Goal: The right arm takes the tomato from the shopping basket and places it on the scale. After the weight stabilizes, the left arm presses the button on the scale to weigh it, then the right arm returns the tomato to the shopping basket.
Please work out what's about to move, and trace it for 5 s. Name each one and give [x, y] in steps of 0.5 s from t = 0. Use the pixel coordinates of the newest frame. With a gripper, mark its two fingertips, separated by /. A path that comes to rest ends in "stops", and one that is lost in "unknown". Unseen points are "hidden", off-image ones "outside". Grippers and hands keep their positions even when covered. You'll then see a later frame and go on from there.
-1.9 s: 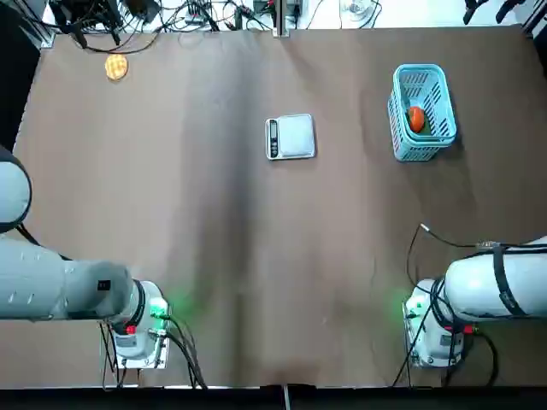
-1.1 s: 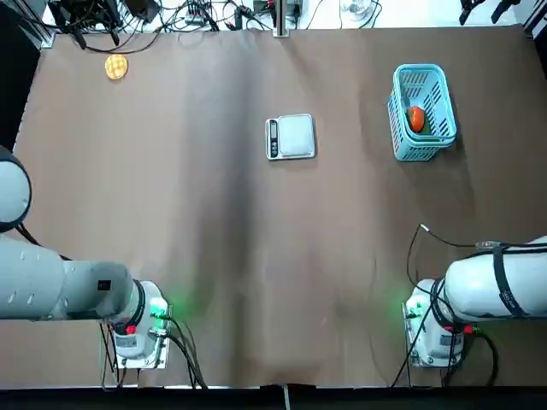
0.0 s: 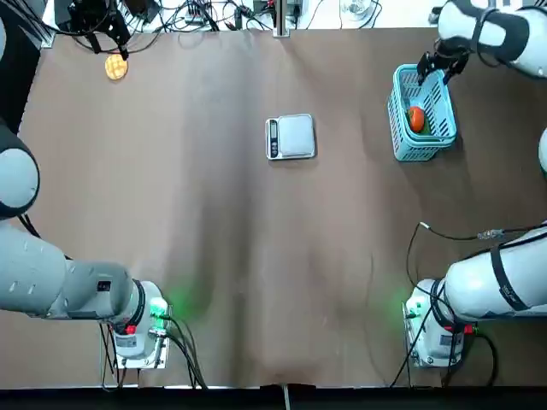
red tomato: [415, 119] [415, 119] [416, 120] [416, 121] [417, 121] [418, 121] [419, 112] [420, 90] [391, 84] [334, 94] [304, 113]
left gripper: [97, 52]/[126, 59] [98, 47]/[120, 61] [99, 44]/[116, 61] [105, 43]/[111, 61] [109, 41]/[109, 63] [115, 43]/[109, 67] [122, 45]/[112, 69] [127, 48]/[116, 71] [131, 51]/[119, 73] [134, 54]/[121, 76] [137, 55]/[122, 77]
right gripper: [420, 84]/[444, 84] [412, 106]/[436, 107] [408, 114]/[429, 118] [408, 118]/[426, 123] [409, 119]/[425, 125] [409, 119]/[425, 125] [411, 111]/[429, 116] [414, 90]/[433, 91] [385, 84]/[403, 86] [329, 92]/[345, 101] [299, 111]/[314, 121]

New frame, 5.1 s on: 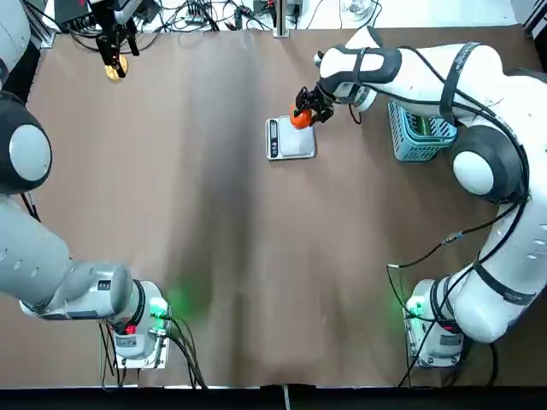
left gripper: [137, 55]/[122, 77] [137, 55]/[122, 78] [137, 56]/[122, 78] [137, 57]/[122, 79] [137, 58]/[124, 79] [141, 59]/[127, 80] [146, 60]/[132, 82] [172, 67]/[157, 88] [195, 69]/[182, 90] [213, 69]/[203, 92] [229, 74]/[222, 98]
right gripper: [296, 114]/[310, 124] [297, 119]/[312, 129] [297, 120]/[312, 130] [297, 120]/[313, 131] [298, 118]/[316, 130] [313, 100]/[333, 110] [334, 76]/[354, 83] [383, 39]/[409, 41] [421, 21]/[450, 21] [440, 18]/[471, 18] [452, 13]/[484, 11]

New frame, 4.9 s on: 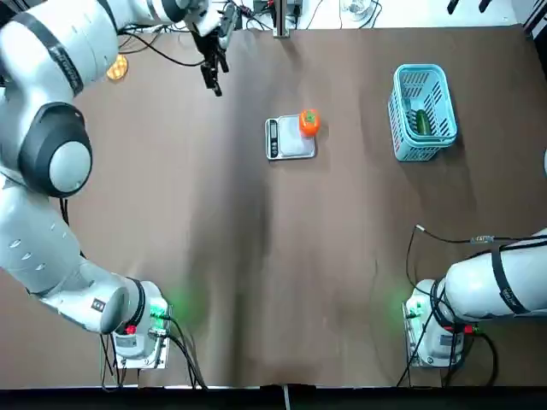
left gripper: [227, 72]/[219, 96] [236, 82]/[231, 104] [242, 102]/[240, 113] [257, 121]/[257, 125] [269, 138]/[268, 140] [273, 146]/[272, 149] [274, 150]/[273, 153] [275, 154]/[274, 156] [275, 154]/[274, 156] [275, 150]/[274, 153] [261, 111]/[260, 114]

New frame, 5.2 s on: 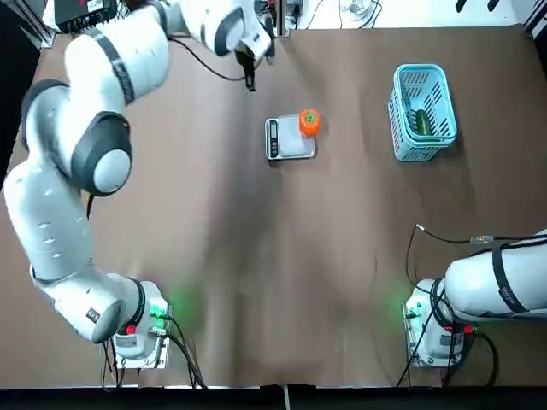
left gripper: [253, 89]/[251, 91] [220, 73]/[218, 76] [182, 63]/[185, 68] [142, 56]/[153, 63] [102, 48]/[121, 58] [99, 48]/[128, 50] [90, 46]/[121, 45] [82, 41]/[117, 36] [81, 53]/[114, 46] stops
right gripper: [459, 11]/[491, 10] [459, 11]/[491, 10] [459, 11]/[490, 10] [458, 10]/[490, 9] [457, 9]/[490, 9] [421, 24]/[448, 27] [346, 58]/[363, 73] [328, 87]/[340, 104] [317, 102]/[327, 119] [310, 113]/[321, 127] [309, 117]/[319, 130]

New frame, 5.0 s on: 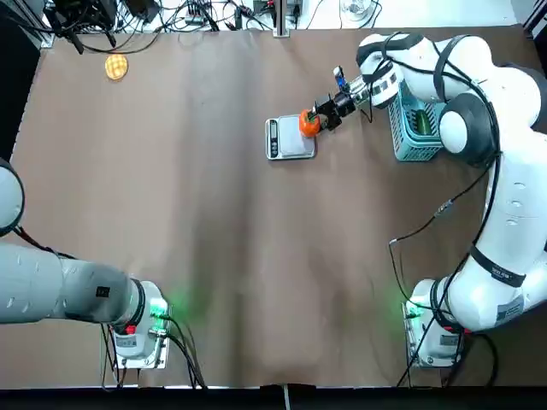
red tomato: [309, 123] [308, 121] [319, 97] [363, 77] [408, 77] [423, 81] [422, 92] [420, 103] [420, 111] [419, 113] [415, 120]
right gripper: [309, 117]/[319, 130] [306, 116]/[317, 128] [318, 94]/[329, 104] [361, 73]/[374, 79] [405, 75]/[421, 73] [418, 81]/[436, 76] [417, 92]/[434, 87] [415, 103]/[433, 99] [415, 112]/[432, 107] [414, 112]/[432, 107] [412, 107]/[434, 102]

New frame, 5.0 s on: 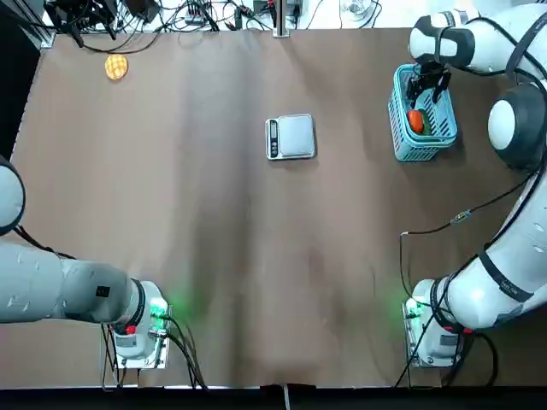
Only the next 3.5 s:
right gripper: [412, 107]/[434, 102] [425, 59]/[451, 55] [442, 30]/[472, 25] [451, 6]/[482, 2] [455, 15]/[486, 10] [458, 21]/[489, 16] stops

